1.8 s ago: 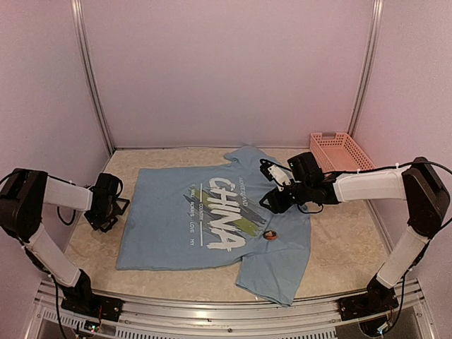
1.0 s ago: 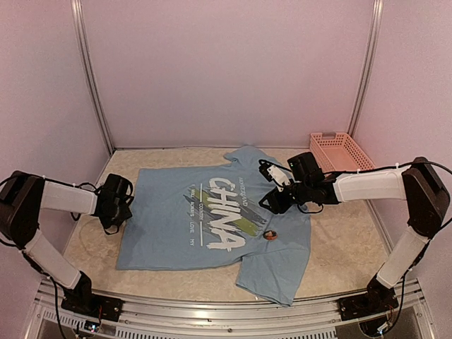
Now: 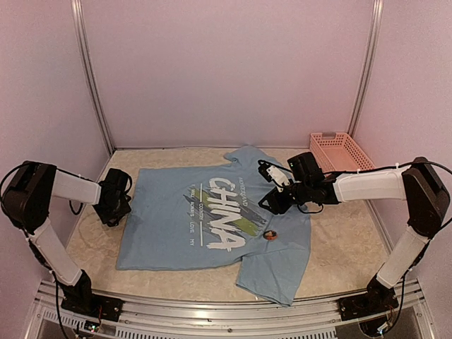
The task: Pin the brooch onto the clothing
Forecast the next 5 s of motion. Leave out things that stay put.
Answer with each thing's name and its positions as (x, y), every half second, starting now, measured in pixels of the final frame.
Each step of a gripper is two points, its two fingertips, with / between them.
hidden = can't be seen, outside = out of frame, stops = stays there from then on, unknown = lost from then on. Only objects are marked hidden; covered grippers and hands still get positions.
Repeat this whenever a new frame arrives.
robot's left gripper: (107, 216)/(122, 208) (112, 215)/(123, 210) (114, 216)/(125, 211) (118, 208)/(130, 204) (155, 186)/(169, 186) (213, 189)/(229, 199) (224, 192)/(238, 203) (214, 236)/(225, 242) (217, 250)/(224, 255) stops
robot's right gripper: (260, 205)/(268, 197) (259, 205)/(268, 197) (259, 205)/(268, 198) (259, 205)/(267, 198) (260, 199)/(269, 191) (254, 173)/(260, 166) (249, 179)/(254, 174) (238, 235)/(243, 234) (232, 251)/(236, 251) (231, 252)/(231, 252) (230, 251)/(230, 251)

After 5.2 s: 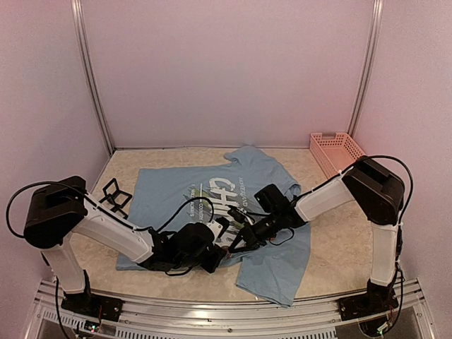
round brooch with white back: (224, 251) (238, 154) (259, 118) (250, 139) (249, 137) (252, 130) (255, 126) (246, 130) (244, 151) (247, 165) (251, 163)
robot's left gripper: (219, 249)/(225, 253) (191, 165)/(205, 169) (208, 127)/(225, 132) (224, 131)/(237, 136) (233, 139)/(247, 147) (240, 132)/(249, 134) (252, 128)/(252, 128) (242, 131)/(242, 131) (239, 152)/(239, 152) (243, 166)/(243, 166) (245, 170)/(246, 171)
robot's right gripper: (230, 251)/(230, 251) (240, 162)/(240, 161) (270, 119)/(270, 118) (256, 147)/(256, 147) (257, 138)/(258, 138) (261, 134)/(262, 134) (261, 134)/(261, 134) (261, 139)/(287, 105) (272, 128)/(270, 104) (258, 173)/(253, 160) (257, 168)/(254, 160)

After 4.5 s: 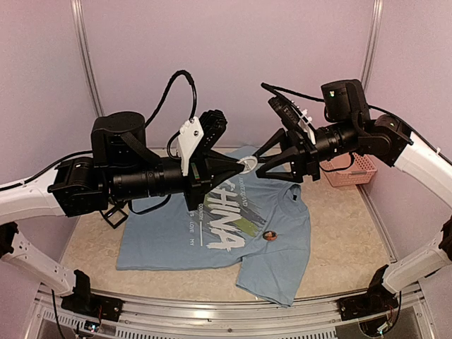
round brooch with white back: (247, 165) (251, 163) (254, 161) (258, 148) (258, 145) (259, 146) (261, 153) (259, 155) (258, 156) (256, 166) (245, 158)
robot's left gripper: (243, 166)/(243, 166) (245, 170)/(246, 171) (240, 149)/(250, 165) (224, 134)/(239, 157) (248, 143)/(249, 145) (252, 143)/(252, 144) (255, 153)/(255, 153) (252, 155)/(252, 156) (252, 159)/(252, 160) (248, 166)/(248, 167) (239, 159)/(239, 159)
robot's right gripper: (258, 173)/(253, 160) (257, 168)/(254, 160) (258, 164)/(258, 164) (265, 149)/(265, 149) (263, 148)/(263, 148) (264, 154)/(261, 142) (262, 158)/(257, 142) (257, 165)/(252, 152) (253, 163)/(249, 156) (261, 193)/(248, 168) (268, 157)/(266, 143)

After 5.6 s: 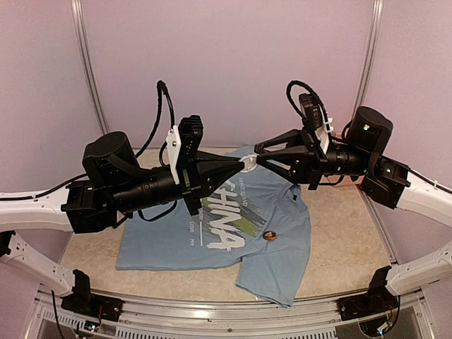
round brooch with white back: (249, 163) (249, 163) (251, 169) (266, 193) (285, 219) (289, 215) (284, 210) (278, 212) (276, 213) (275, 214) (273, 216)
robot's left gripper: (243, 163)/(243, 164) (243, 163)/(243, 163) (234, 148)/(243, 163) (167, 191)/(182, 189) (150, 223)/(165, 217) (168, 215)/(186, 215) (242, 233)/(252, 245) (242, 239)/(251, 253) (247, 240)/(253, 251) (249, 250)/(250, 250) (247, 248)/(247, 248)
robot's right gripper: (258, 159)/(256, 149) (255, 160)/(254, 157) (254, 160)/(254, 159) (271, 199)/(271, 199) (289, 219)/(289, 219) (294, 214)/(294, 214) (284, 209)/(285, 209) (280, 212)/(280, 212) (277, 211)/(277, 211) (276, 212)/(276, 212) (275, 216)/(275, 216)

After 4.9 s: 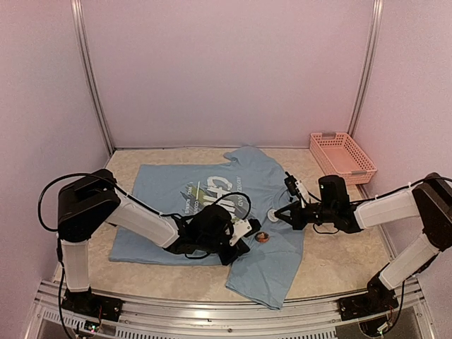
round brooch with white back: (273, 215) (272, 218) (269, 221) (261, 237) (257, 243) (254, 247) (253, 249) (253, 250) stops
round red portrait badge: (262, 237) (261, 236) (262, 237) (263, 241) hidden hidden hidden (263, 246) (263, 248) hidden (264, 251)
robot's left gripper: (248, 250)/(248, 250) (242, 239)/(248, 247) (246, 250)/(246, 250) (248, 254)/(248, 254) (248, 254)/(248, 254) (248, 254)/(248, 254) (246, 253)/(247, 255) (244, 245)/(247, 254) (246, 250)/(247, 255) (247, 254)/(247, 254) (247, 256)/(247, 257)
robot's right gripper: (275, 214)/(275, 214) (274, 217)/(274, 217) (271, 220)/(271, 220) (263, 236)/(263, 236) (259, 241)/(259, 241) (255, 249)/(255, 249) (254, 250)/(254, 250) (256, 251)/(256, 251) (255, 253)/(255, 252) (255, 259)/(255, 248) (258, 258)/(259, 248)

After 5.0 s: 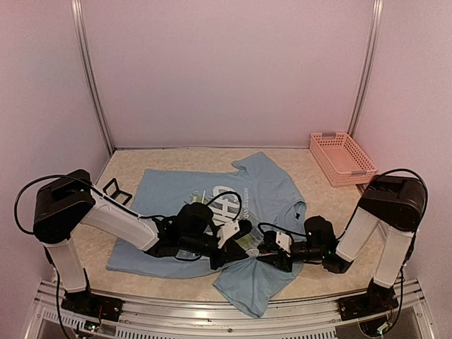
robot's right gripper: (258, 258)/(259, 248) (257, 260)/(258, 243) (251, 262)/(252, 246) (248, 257)/(249, 248) (250, 251)/(251, 245) (248, 251)/(249, 245) (247, 253)/(248, 244) (253, 256)/(253, 245) (253, 254)/(253, 242) (253, 251)/(253, 243) (253, 250)/(254, 243)

